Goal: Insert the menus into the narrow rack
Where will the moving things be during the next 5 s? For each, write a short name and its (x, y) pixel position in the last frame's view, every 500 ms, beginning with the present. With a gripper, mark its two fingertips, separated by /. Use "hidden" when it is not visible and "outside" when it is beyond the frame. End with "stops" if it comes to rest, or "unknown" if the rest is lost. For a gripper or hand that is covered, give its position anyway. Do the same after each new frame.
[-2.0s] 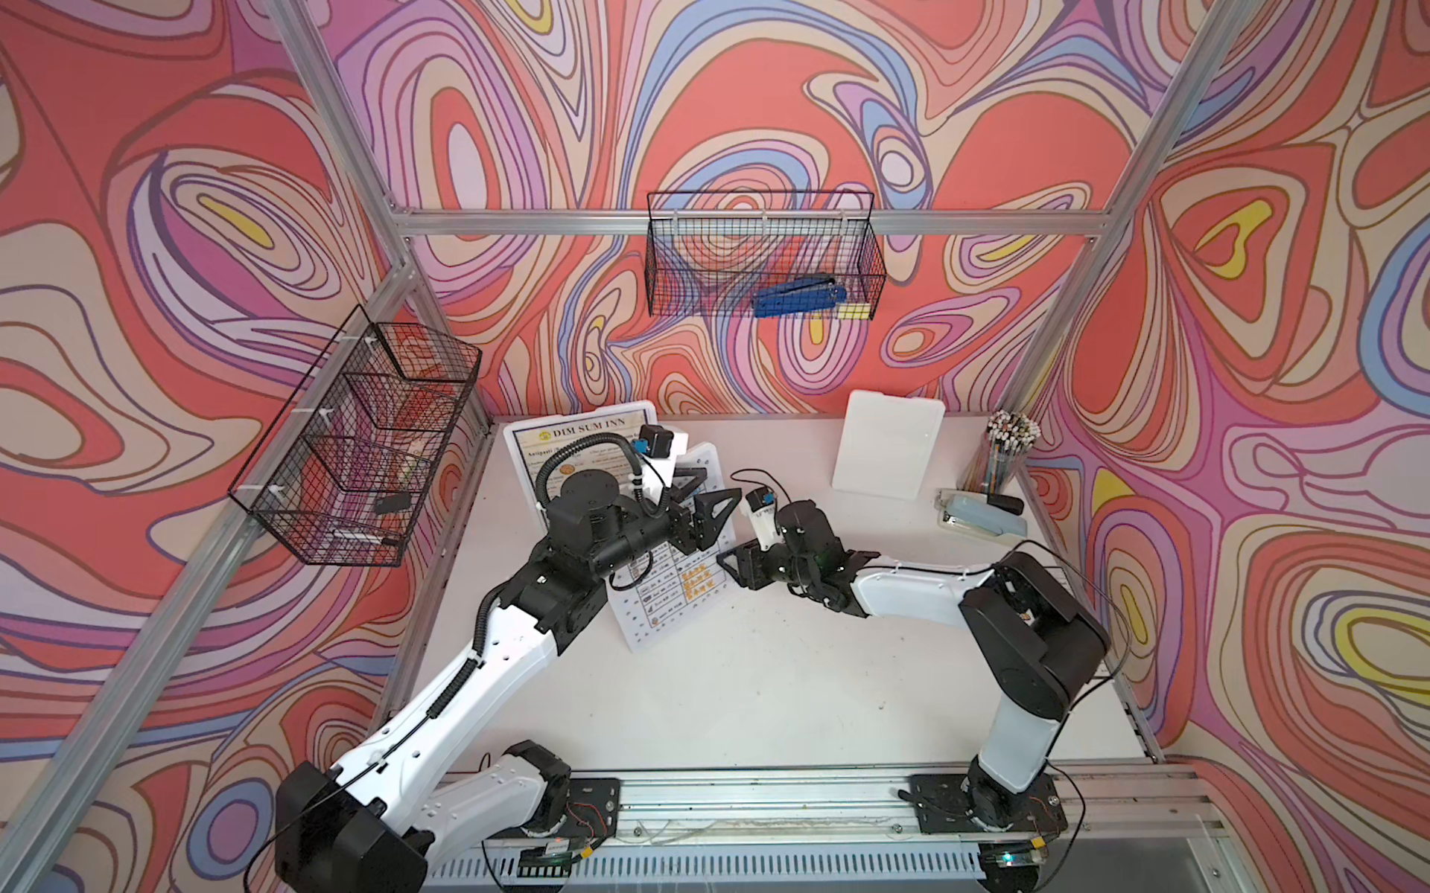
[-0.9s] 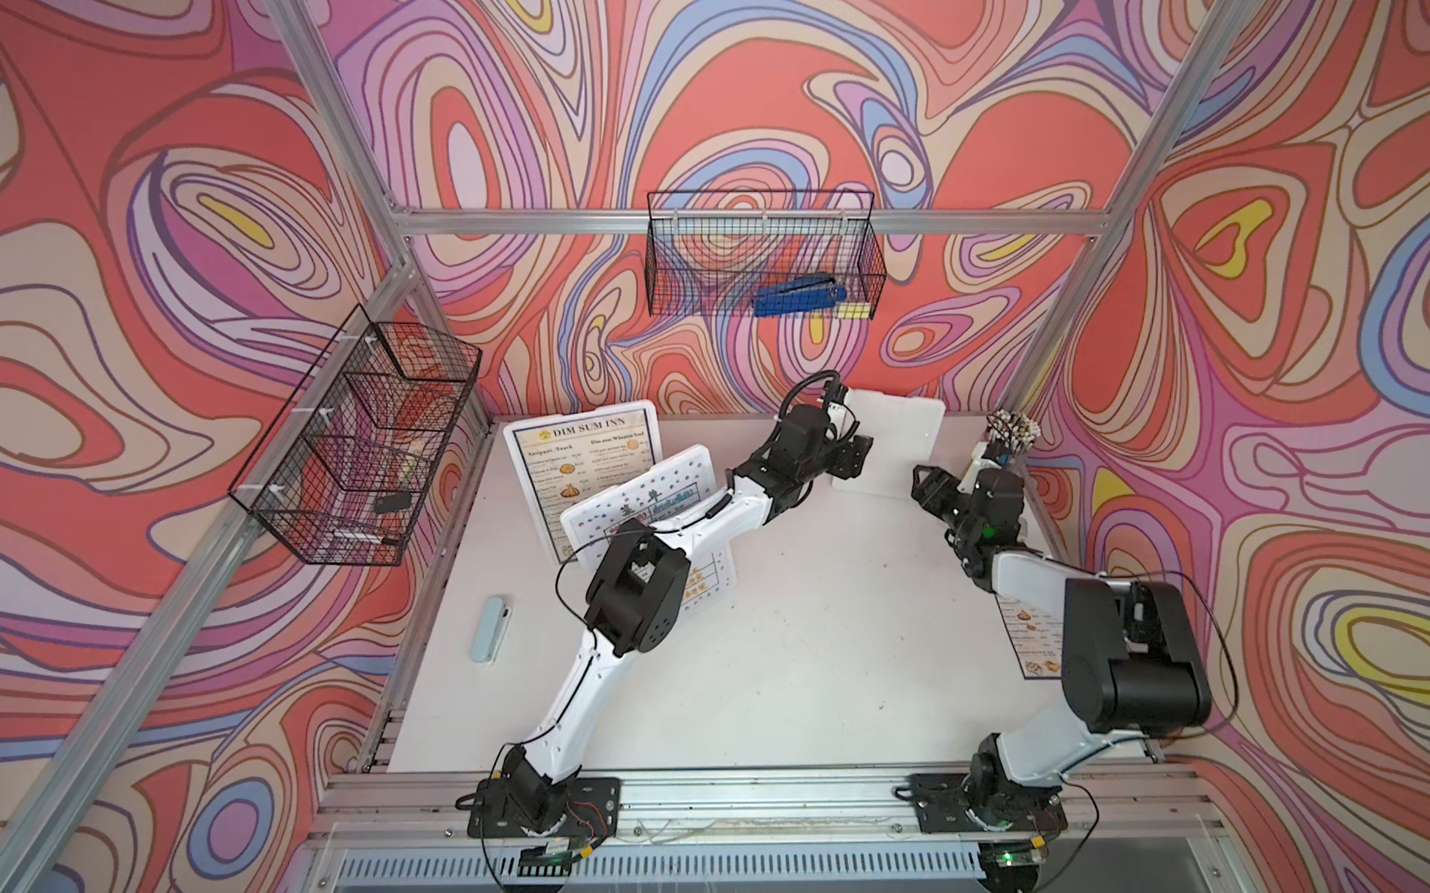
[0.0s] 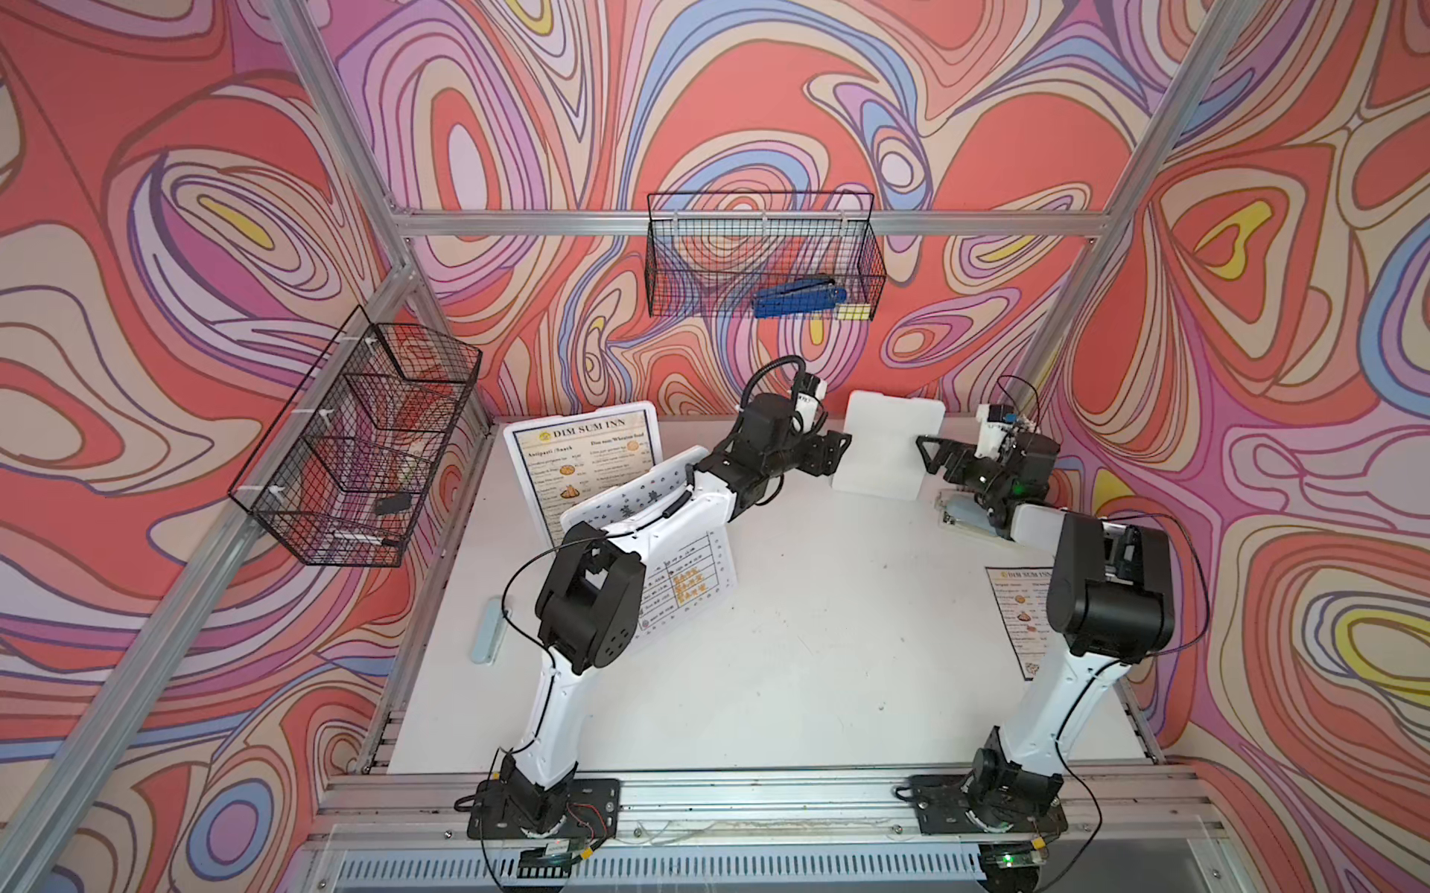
white narrow menu rack: (887, 444) (880, 443) (874, 441) (867, 440) (818, 501) (803, 535) stops
small dim sum menu sheet: (1039, 618) (1039, 618) (1039, 618) (1039, 618) (1039, 618) (1039, 618) (1039, 618) (1040, 617) (1041, 615) (1019, 617) (991, 634)
robot's left gripper: (817, 426)/(852, 439) (821, 433)/(855, 447) (811, 442)/(845, 457) (797, 435)/(833, 452) (771, 434)/(810, 458) (753, 443)/(793, 472) (746, 455)/(788, 482) (710, 451)/(762, 476) (709, 474)/(760, 493) (727, 504)/(778, 508) (794, 592)/(844, 595)
robot's right gripper: (918, 438)/(950, 445) (911, 443)/(929, 443) (905, 452)/(910, 452) (885, 458)/(887, 457) (831, 520)/(833, 518) (835, 552)/(844, 545) (869, 530)/(909, 509) (1030, 554)/(1069, 606) (1032, 617)/(1054, 668) (998, 598)/(1016, 644) (931, 631)/(958, 684)

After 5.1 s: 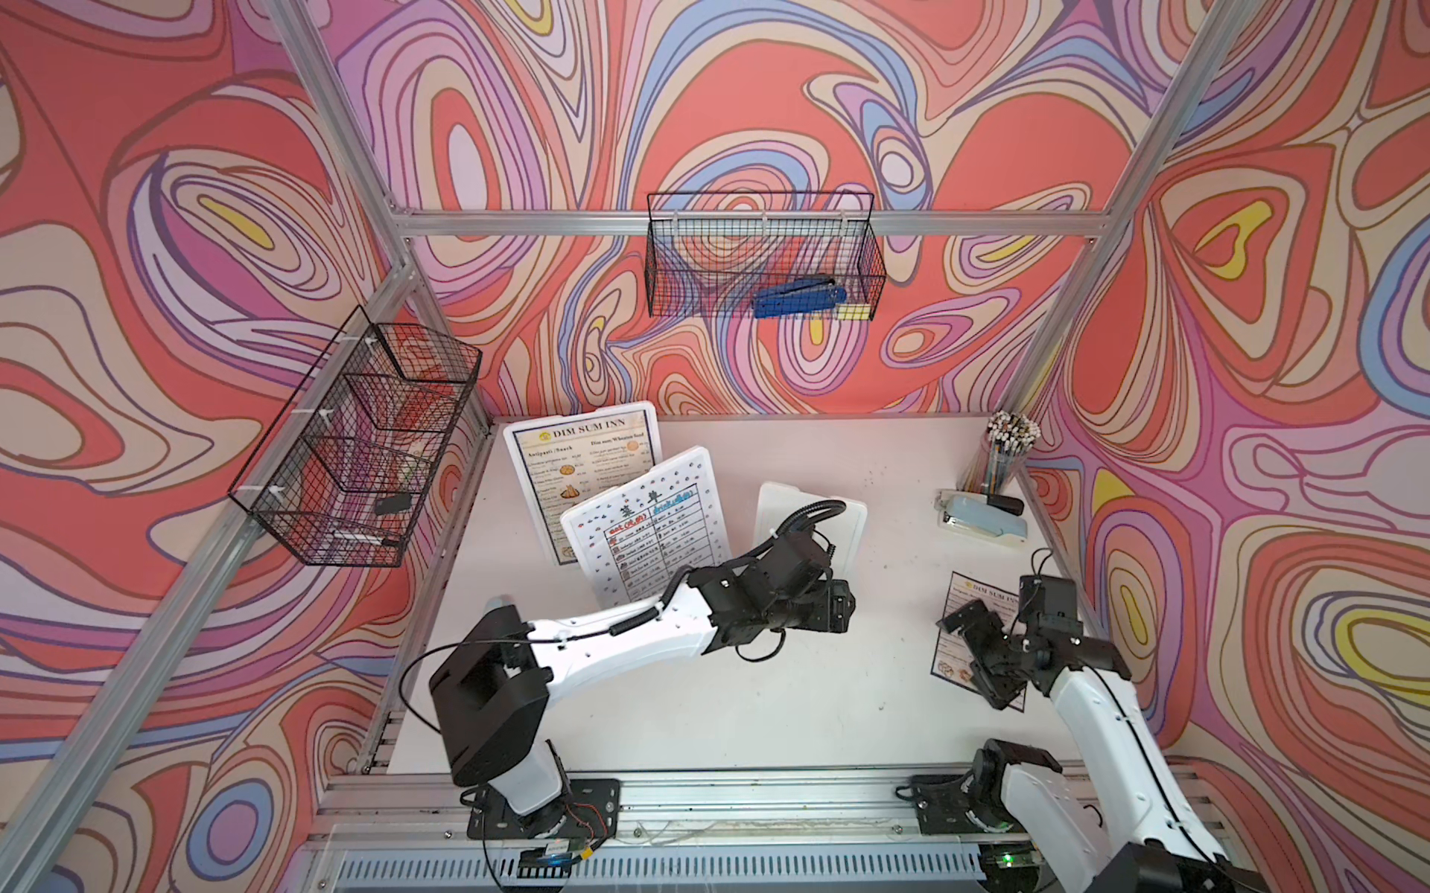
small dim sum menu sheet: (985, 638) (983, 638) (983, 641) (980, 634) (976, 626) (971, 617) (966, 616) (976, 593) (991, 554) (986, 525) (969, 502)
robot's left gripper: (808, 599)/(854, 603) (910, 616)/(956, 627) (927, 616)/(970, 629) (933, 615)/(972, 626) (941, 619)/(975, 627) (940, 612)/(956, 614) (911, 600)/(942, 603) (917, 572)/(951, 575) (907, 566)/(938, 570) (889, 504)/(929, 520) (868, 476)/(899, 496)
robot's right gripper: (940, 623)/(970, 676) (1038, 624)/(1065, 675) (1018, 636)/(1041, 685) (1015, 622)/(1035, 667) (985, 593)/(1007, 633) (977, 590)/(996, 626) (978, 607)/(991, 628) (998, 581)/(1004, 590) (1001, 564)/(1005, 569) (997, 517)/(999, 520) (985, 502)/(988, 503)

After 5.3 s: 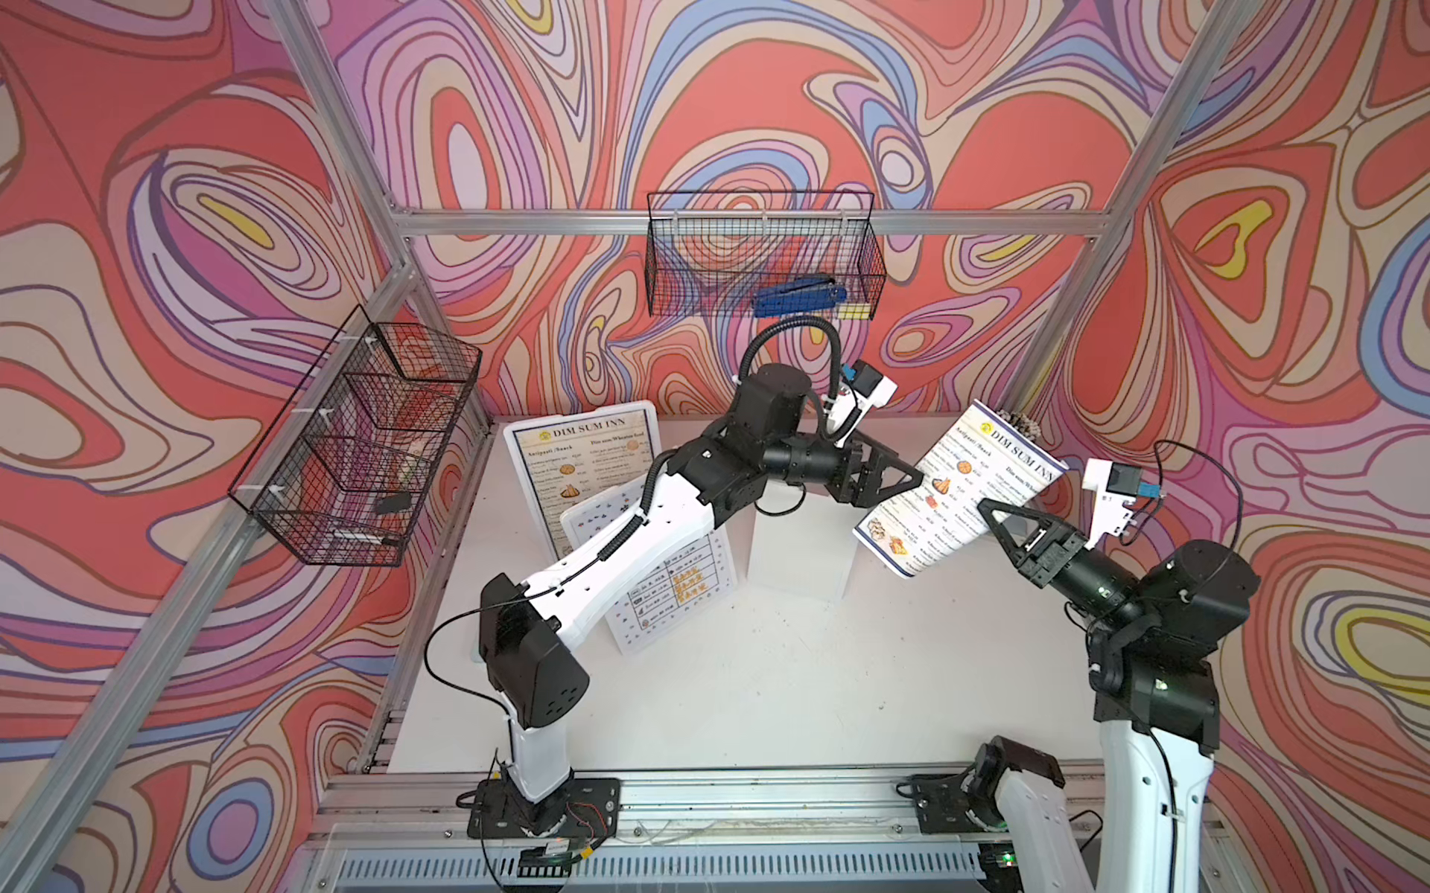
small dim sum menu sheet: (959, 489) (947, 488) (938, 482) (891, 452) (871, 440) (857, 439) (836, 433) (829, 432) (823, 431) (819, 419) (819, 408)
robot's left gripper: (899, 460)/(923, 481) (922, 469)/(935, 482) (928, 470)/(928, 470) (859, 423)/(860, 424) (861, 426)/(862, 426) (855, 426)/(855, 427) (826, 410)/(826, 411) (827, 393)/(828, 394) (810, 408)/(810, 409) (810, 390)/(811, 391) (800, 383)/(800, 384)
robot's right gripper: (981, 501)/(984, 502) (969, 500)/(971, 500) (962, 494)/(975, 499) (952, 474)/(963, 476) (920, 457)/(918, 437) (909, 443)/(909, 441) (882, 433)/(882, 433) (859, 434)/(859, 434) (857, 432)/(858, 432) (860, 417)/(861, 417) (859, 408)/(859, 408)

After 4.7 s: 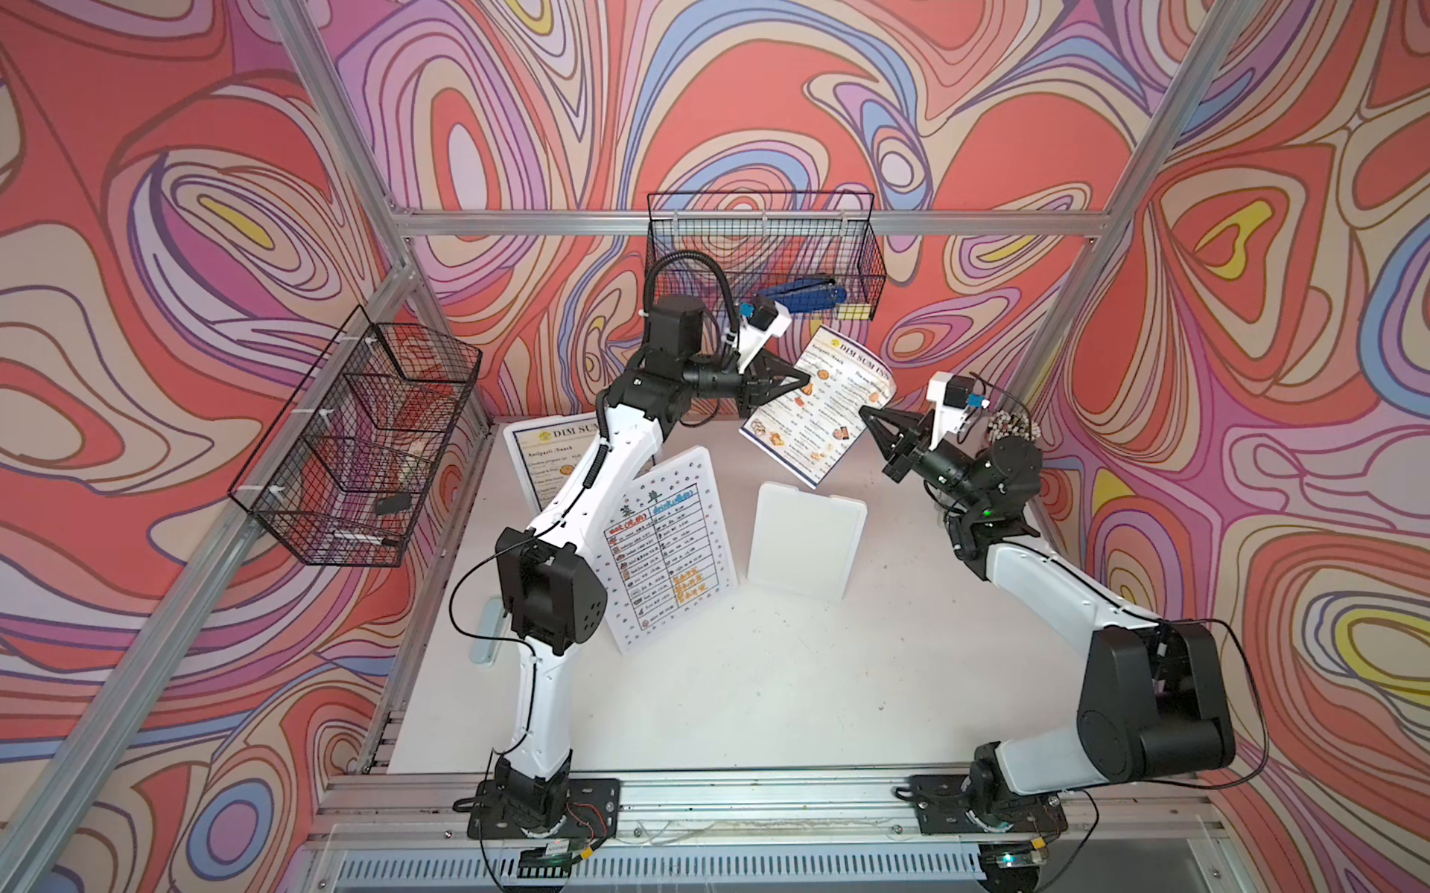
small dim sum menu sheet: (818, 406) (820, 409) (821, 409) (823, 409) (824, 413) (824, 417) (824, 420) (828, 420) (834, 422) (838, 427) (843, 435)
robot's left gripper: (809, 378)/(810, 379) (800, 388)/(800, 389) (802, 396)/(802, 396) (803, 387)/(803, 387) (805, 394)/(805, 395) (807, 393)/(807, 394) (810, 397)/(811, 397) (814, 393)/(814, 393) (819, 395)/(820, 396) (827, 400)/(828, 400) (834, 408)/(834, 408)
robot's right gripper: (861, 409)/(861, 409) (856, 414)/(856, 414) (857, 428)/(857, 428) (858, 417)/(858, 417) (859, 428)/(859, 428) (862, 427)/(863, 427) (864, 429)/(865, 429) (870, 424)/(870, 424) (876, 429)/(876, 429) (880, 436)/(880, 436) (886, 441)/(887, 441)

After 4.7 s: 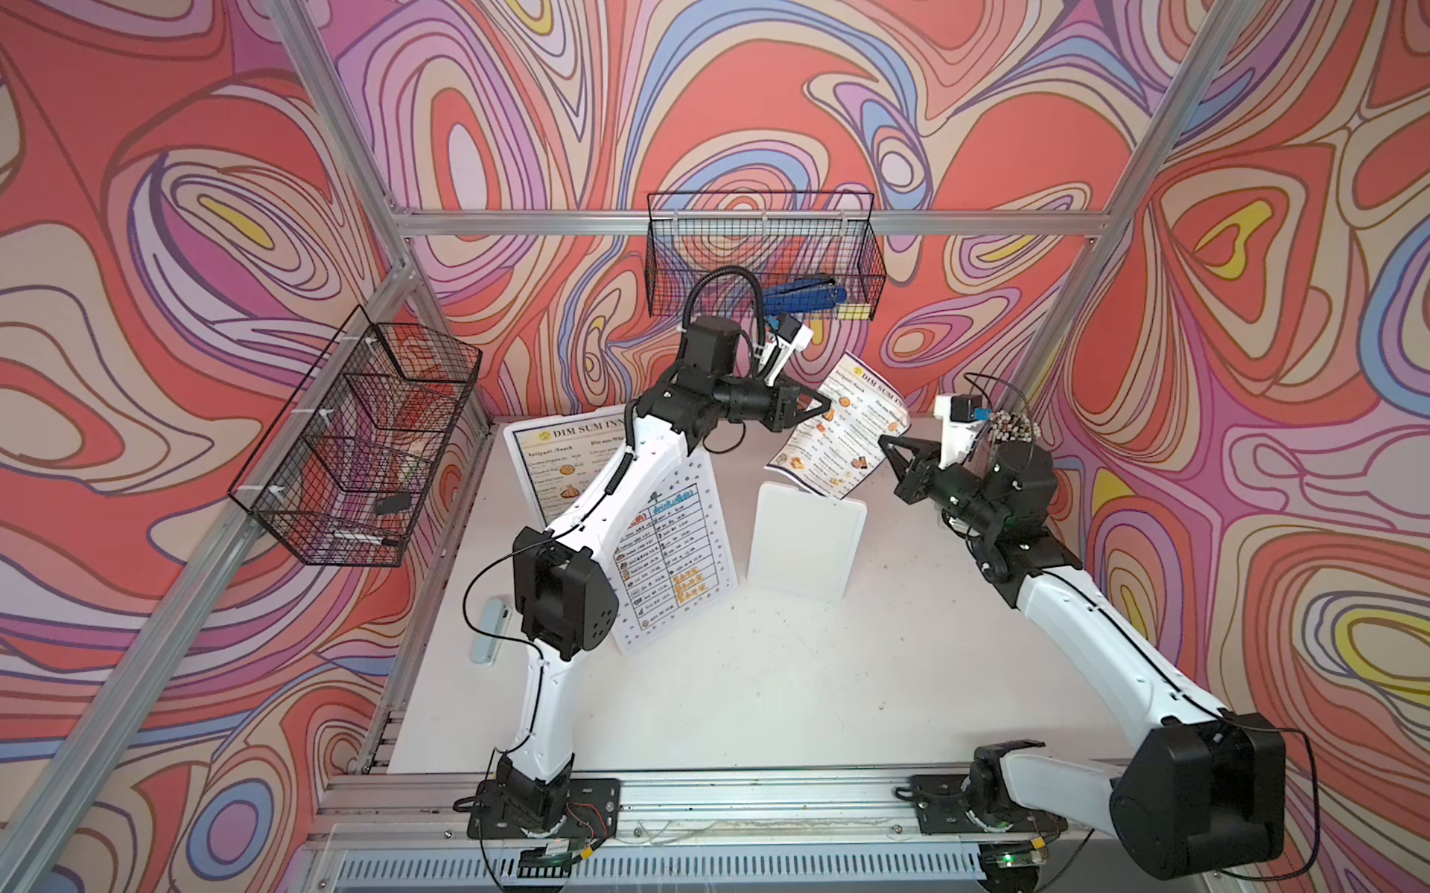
small dim sum menu sheet: (840, 429) (846, 441) (850, 456) (846, 462) (841, 474) (835, 486) (830, 500) (824, 522) (813, 548) (820, 543) (822, 540)
robot's left gripper: (829, 403)/(830, 403) (833, 412)/(833, 413) (832, 426)/(833, 426) (828, 430)/(828, 431) (814, 421)/(835, 445) (794, 396)/(825, 426) (783, 409)/(814, 442) (770, 411)/(804, 448) (744, 423)/(784, 459) (562, 415)/(635, 416) (491, 562)/(546, 541)
robot's right gripper: (882, 439)/(883, 439) (886, 443)/(886, 443) (893, 441)/(893, 441) (883, 443)/(884, 443) (870, 445)/(871, 444) (866, 484)/(867, 484) (906, 410)/(924, 406) (832, 451)/(850, 452) (820, 499)/(837, 498) (916, 415)/(956, 424) (913, 524)/(959, 529)

